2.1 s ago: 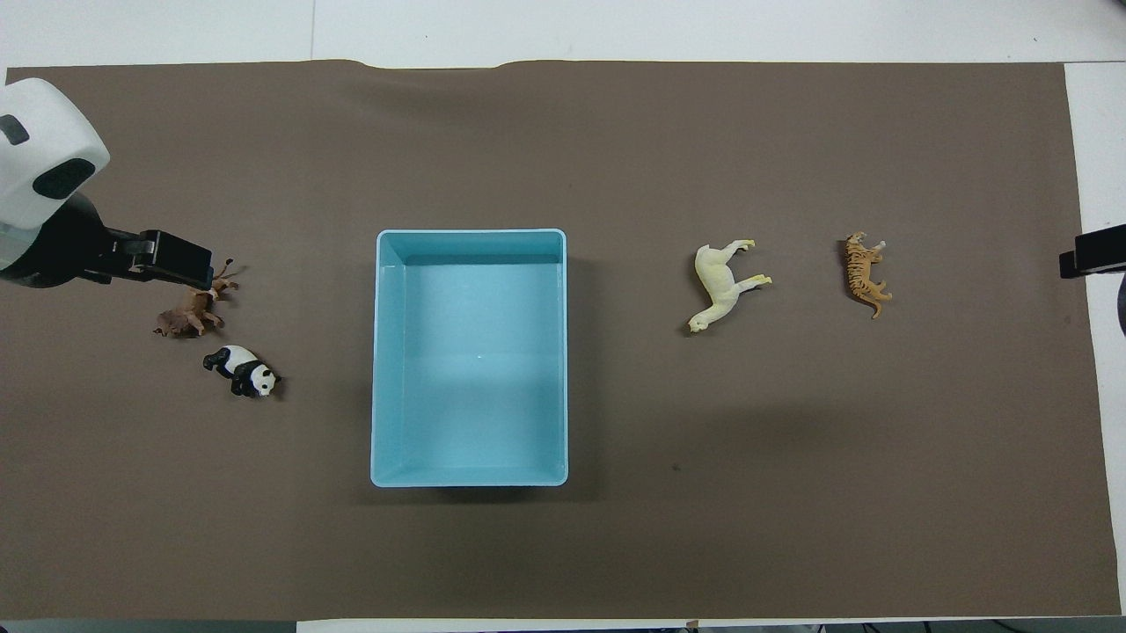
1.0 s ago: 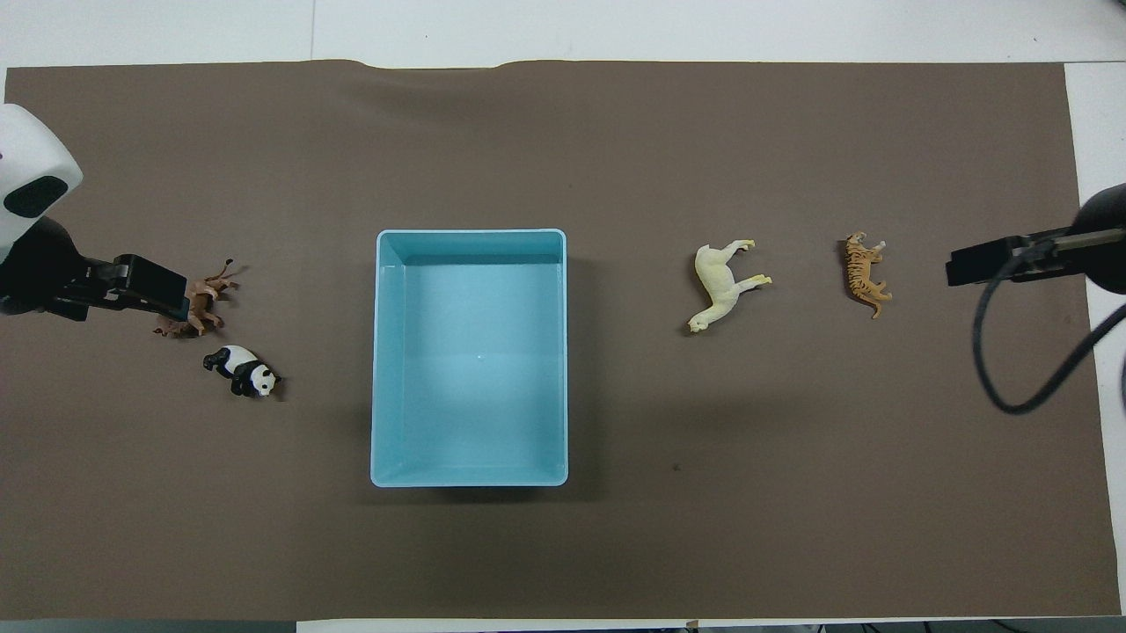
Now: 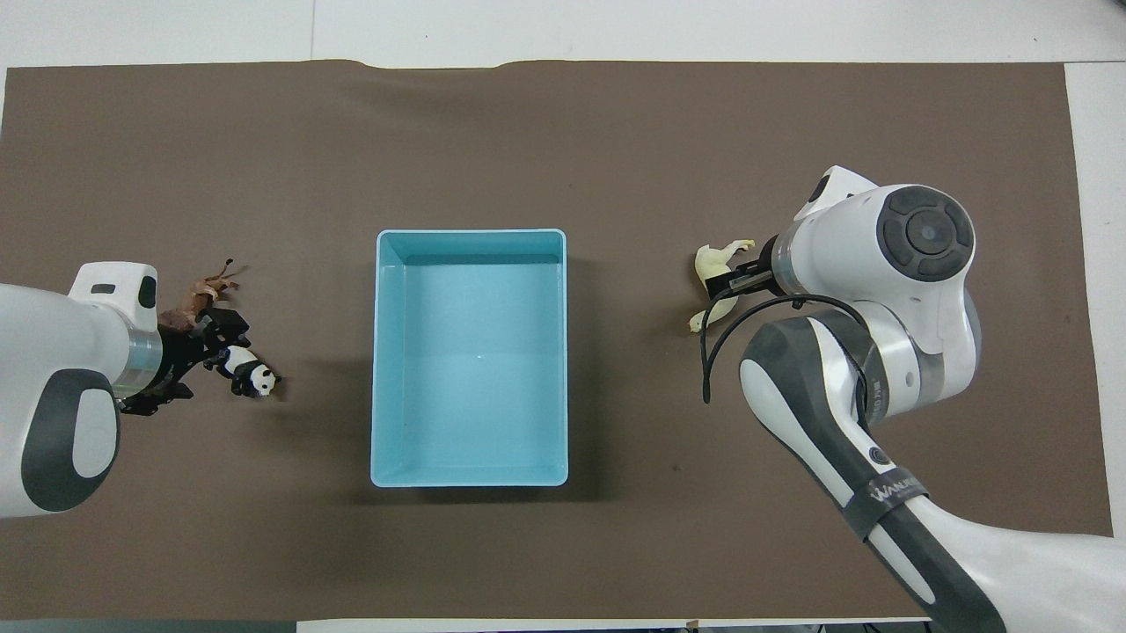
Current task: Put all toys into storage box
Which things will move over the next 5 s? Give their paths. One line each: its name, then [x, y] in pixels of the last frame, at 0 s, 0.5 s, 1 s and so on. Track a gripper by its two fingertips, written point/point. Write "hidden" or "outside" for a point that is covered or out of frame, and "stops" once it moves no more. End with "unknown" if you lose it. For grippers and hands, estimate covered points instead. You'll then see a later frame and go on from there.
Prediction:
black and white toy panda: [243, 371] [243, 371] [243, 371] [241, 368] [270, 316] [453, 348] [491, 325] [501, 318] hidden hidden [501, 318]
cream toy llama: [723, 285] [723, 285] [723, 285] [723, 285] [729, 282] [761, 270] [791, 247] [660, 279] [491, 348] hidden [493, 369]
robot's left gripper: [235, 337]/[182, 384] [243, 332]/[198, 378] [245, 339]/[211, 374] [237, 340]/[218, 359] [266, 273]/[243, 294] [446, 316]/[422, 334] [408, 280]/[352, 323] [222, 256]/[150, 267] [177, 251]/[106, 248] [197, 278]/[132, 270] [208, 290]/[145, 282]
robot's right gripper: [782, 264]/[720, 284] [771, 260]/[713, 284] [749, 263]/[693, 288] [743, 268]/[695, 289] [726, 276]/[702, 287] [771, 262]/[744, 273] [810, 238]/[775, 248] [577, 296]/[542, 302] [497, 330]/[464, 333] [554, 295]/[483, 294] [805, 192]/[722, 197]

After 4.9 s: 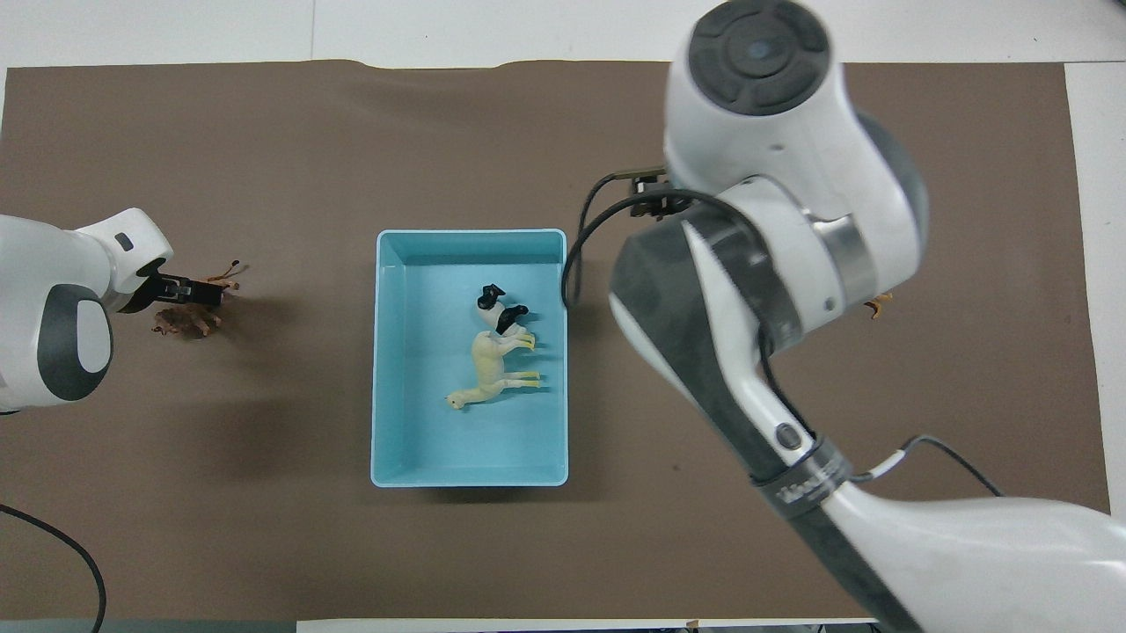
brown toy lion: [195, 308] [195, 308] [200, 306] [217, 301] [230, 283] [260, 273] [406, 314] [436, 325] stops
orange toy tiger: [864, 274] hidden [864, 274] [864, 274] [864, 274] [862, 273] [851, 238] [737, 218] hidden hidden hidden
robot's left gripper: [205, 290]/[141, 281] [222, 301]/[161, 292] [221, 300]/[179, 296] [230, 290]/[230, 290] [245, 270]/[245, 270] [318, 256]/[318, 256] [455, 302]/[439, 310] [439, 262]/[373, 298] [386, 221]/[321, 266] [243, 275]/[152, 296] [195, 337]/[95, 342]
robot's right gripper: [742, 207]/[659, 212] [887, 184]/[815, 176] [905, 225]/[841, 215] [878, 249]/[819, 241] [873, 248]/[829, 241] [867, 247]/[832, 242] [861, 232]/[823, 229] [771, 210]/[727, 200] [546, 284]/[503, 271] [521, 315]/[480, 305] [541, 311]/[476, 295]

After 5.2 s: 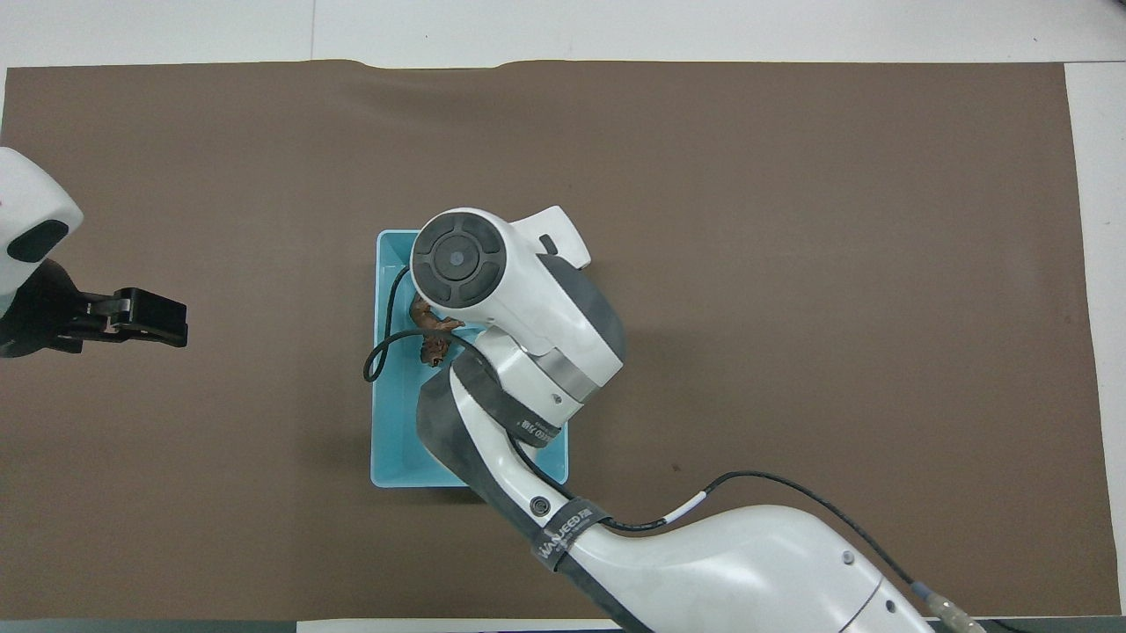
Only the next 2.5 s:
robot's left gripper: [163, 325]/[62, 332] [166, 315]/[68, 315] [166, 308]/[69, 308] [166, 302]/[69, 302] stops
robot's right gripper: [574, 278]/[507, 261] [751, 192]/[670, 175] [983, 147]/[889, 147] outside/[1063, 202] outside/[1123, 274] outside/[1091, 251]

